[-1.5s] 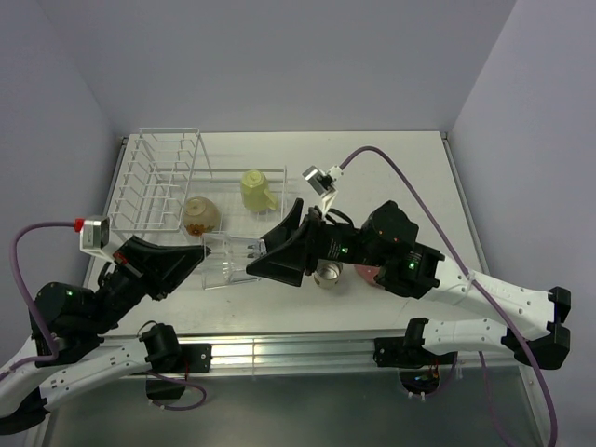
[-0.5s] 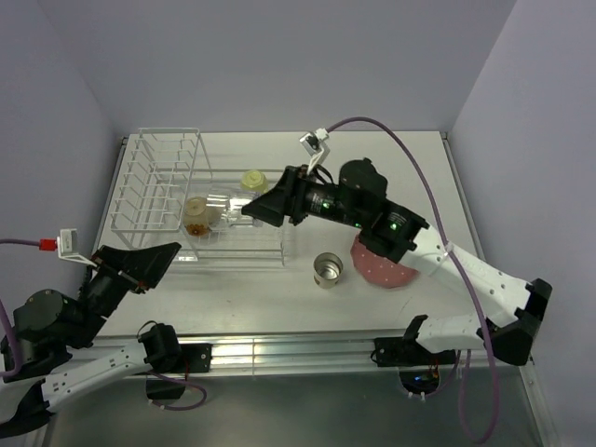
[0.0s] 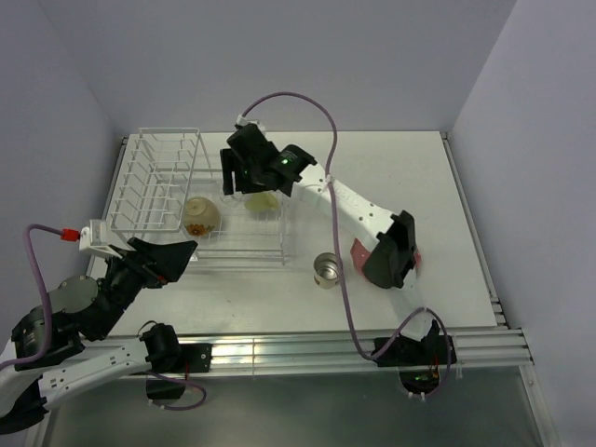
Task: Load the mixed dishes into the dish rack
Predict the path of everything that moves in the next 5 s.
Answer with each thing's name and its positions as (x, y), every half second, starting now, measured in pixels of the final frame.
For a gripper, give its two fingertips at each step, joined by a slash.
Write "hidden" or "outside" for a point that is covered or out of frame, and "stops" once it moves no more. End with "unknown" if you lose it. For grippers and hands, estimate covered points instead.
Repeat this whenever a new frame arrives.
clear glass tumbler: (231, 186) (231, 197) (232, 207) stops
cream metal cup with brown band: (328, 270) (328, 270) (328, 270) (328, 270) (328, 270) (328, 270) (328, 270) (328, 270) (328, 270) (324, 269) (302, 266)
robot's left gripper: (173, 246)/(194, 241) (172, 247)/(194, 242) (174, 248)/(196, 243) (178, 248)/(201, 244) (181, 249)/(205, 245) (237, 254)/(263, 255) (286, 267)/(313, 271) (299, 274)/(328, 269) (308, 277)/(331, 272) (318, 276)/(319, 275) (287, 263)/(288, 263)
robot's right gripper: (226, 189)/(251, 186) (228, 206)/(252, 201) (226, 211)/(250, 207) (225, 211)/(250, 206) (222, 208)/(251, 202) (271, 202)/(304, 199) (361, 219)/(392, 229) (365, 229)/(395, 238) (369, 232)/(399, 242) (365, 237)/(394, 244) (326, 241)/(342, 235)

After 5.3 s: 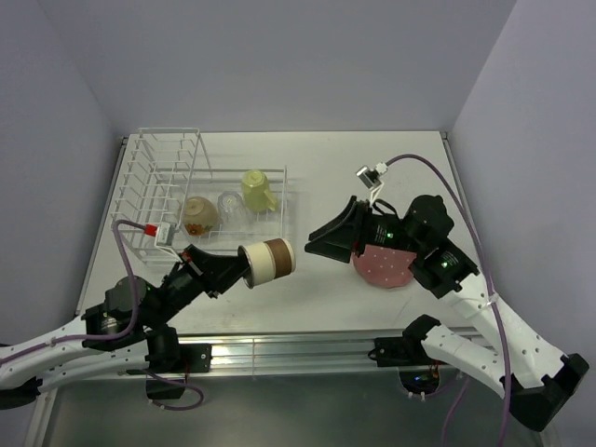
cream metal cup with brown band: (268, 262) (262, 262) (255, 238) (251, 207) (251, 208) (260, 218) stops
pink polka-dot plate: (386, 256) (386, 256) (386, 256) (386, 256) (386, 256) (386, 256) (386, 256) (386, 256) (385, 256) (383, 257) (369, 266)
robot's left gripper: (255, 258)/(255, 258) (250, 258)/(250, 258) (235, 255)/(244, 253) (201, 271)/(216, 253) (199, 268)/(217, 254) (197, 267)/(214, 253) (210, 267)/(231, 257) (236, 268)/(262, 262) (303, 264)/(335, 261) (315, 274)/(347, 273) (309, 284)/(341, 284)
robot's right gripper: (306, 246)/(309, 236) (275, 259)/(273, 248) (270, 245)/(268, 236) (251, 193)/(271, 193) (246, 211)/(270, 206) (249, 218)/(273, 212) (246, 220)/(277, 210) (272, 205)/(306, 199) (363, 249)/(371, 251) (356, 261)/(356, 261) (339, 254)/(341, 255)

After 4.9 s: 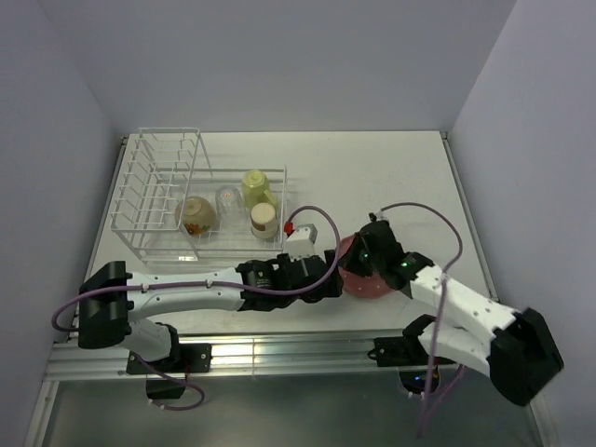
pink polka-dot plate: (369, 266) (368, 266) (368, 266) (370, 270) (357, 280) (330, 290) (316, 301) (305, 312) (294, 317) (284, 328) (277, 337)
robot's left gripper: (309, 283)/(341, 282) (320, 290)/(352, 291) (322, 281)/(351, 280) (338, 277)/(338, 277) (319, 285)/(319, 285) (294, 284)/(294, 284) (285, 290)/(285, 290) (275, 296)/(275, 296) (265, 296)/(265, 296) (261, 299)/(261, 299) (250, 309)/(250, 309)
robot's right gripper: (338, 263)/(338, 263) (360, 226)/(386, 237) (375, 232)/(402, 244) (381, 234)/(409, 246) (373, 239)/(400, 249) (354, 262)/(379, 272) (336, 264)/(359, 269) (317, 272)/(335, 270) (307, 288)/(316, 285) (295, 301)/(299, 298) (290, 318)/(290, 318)

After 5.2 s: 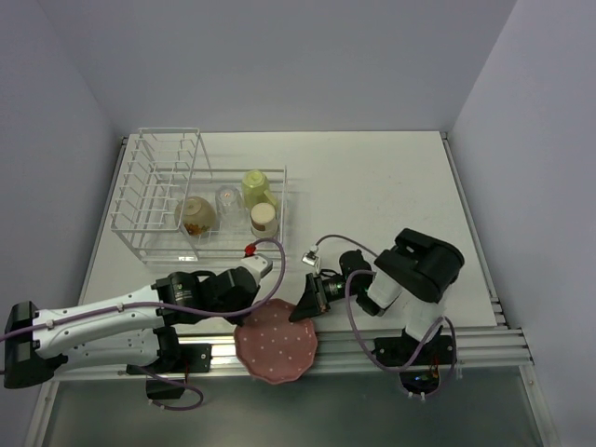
pink polka-dot plate: (276, 341) (279, 317) (283, 293) (252, 236) (210, 196) (170, 173) (157, 188) (146, 192) (140, 195) stops
robot's left gripper: (248, 309)/(249, 309) (247, 269)/(275, 279) (202, 227)/(226, 231) (177, 215)/(182, 228) (147, 215)/(135, 244) (141, 222)/(128, 257) (128, 231)/(110, 273) (128, 232)/(112, 273) (122, 231)/(107, 272) (116, 232)/(100, 273) (117, 233)/(102, 273)
robot's right gripper: (289, 318)/(290, 318) (284, 287)/(286, 284) (300, 271)/(304, 267) (273, 213)/(278, 207) (222, 185)/(227, 178) (171, 151)/(176, 143) (147, 170)/(150, 162) (128, 173)/(130, 165) (128, 178)/(130, 170) (126, 178)/(128, 170) (119, 174)/(125, 154)

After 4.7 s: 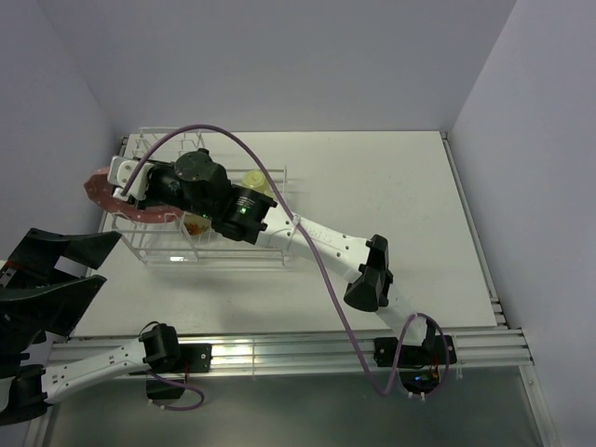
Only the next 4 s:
robot's left gripper: (116, 233)/(101, 273) (118, 233)/(103, 273) (142, 221)/(141, 245) (245, 248)/(275, 256) (249, 272)/(274, 276) (250, 288)/(261, 293) (263, 299)/(268, 305) (263, 292)/(254, 302) (263, 291)/(252, 301)
robot's right gripper: (123, 179)/(126, 164) (118, 175)/(127, 147) (172, 154)/(198, 128) (284, 226)/(311, 219) (298, 272)/(326, 264) (313, 273)/(332, 263) (333, 265)/(343, 255) (329, 269)/(344, 264) (329, 269)/(343, 265)

